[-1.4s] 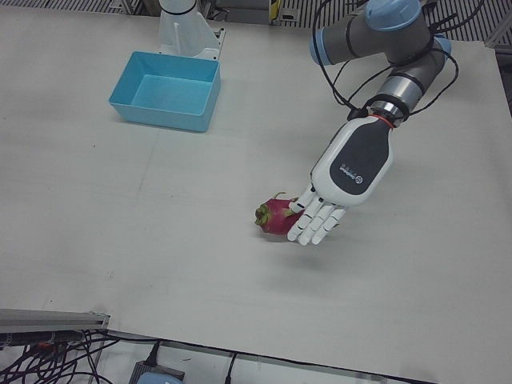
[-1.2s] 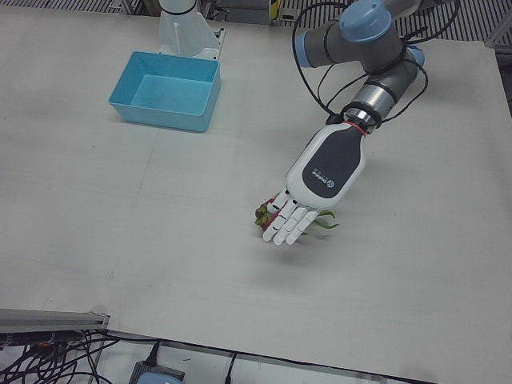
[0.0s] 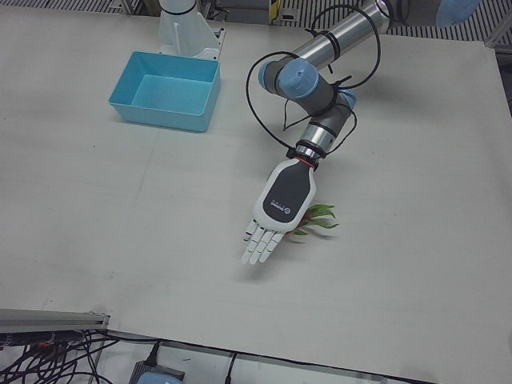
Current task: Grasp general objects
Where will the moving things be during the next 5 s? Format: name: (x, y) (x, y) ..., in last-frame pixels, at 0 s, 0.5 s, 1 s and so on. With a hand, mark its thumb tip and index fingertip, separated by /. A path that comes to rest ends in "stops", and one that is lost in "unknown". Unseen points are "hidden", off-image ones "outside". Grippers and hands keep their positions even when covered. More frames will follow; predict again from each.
pink dragon fruit: (289, 217) (289, 217) (287, 214) (286, 211) (282, 208) (278, 205) (230, 180) (169, 149) (158, 117) (153, 95) (149, 74)
white five-fingered robot hand: (266, 208)/(246, 239) (272, 210)/(254, 246) (272, 209)/(255, 243) (270, 207)/(254, 239) (266, 205)/(252, 233) (262, 202)/(250, 228) (214, 173)/(199, 196) (156, 138)/(134, 157) (145, 103)/(121, 116) (144, 80)/(118, 91) (142, 57)/(116, 67)

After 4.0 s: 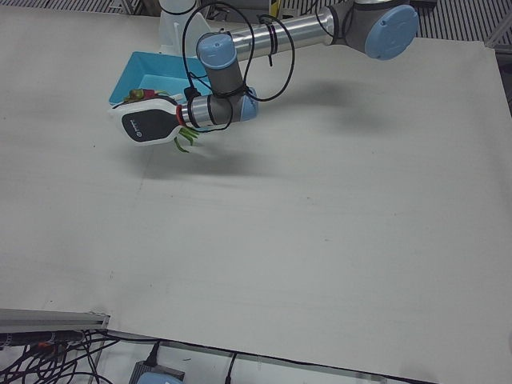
pink dragon fruit: (158, 115) (153, 94) (149, 73) (147, 64) (149, 74) (150, 78) stops
white five-fingered robot hand: (145, 102)/(121, 114) (144, 79)/(118, 90) (142, 56)/(116, 66) (143, 40)/(108, 50) (148, 34)/(93, 45) (172, 68)/(112, 89) (216, 142)/(166, 180) (282, 201)/(262, 245) (325, 215)/(325, 262) (351, 212)/(358, 262) (352, 211)/(359, 262)

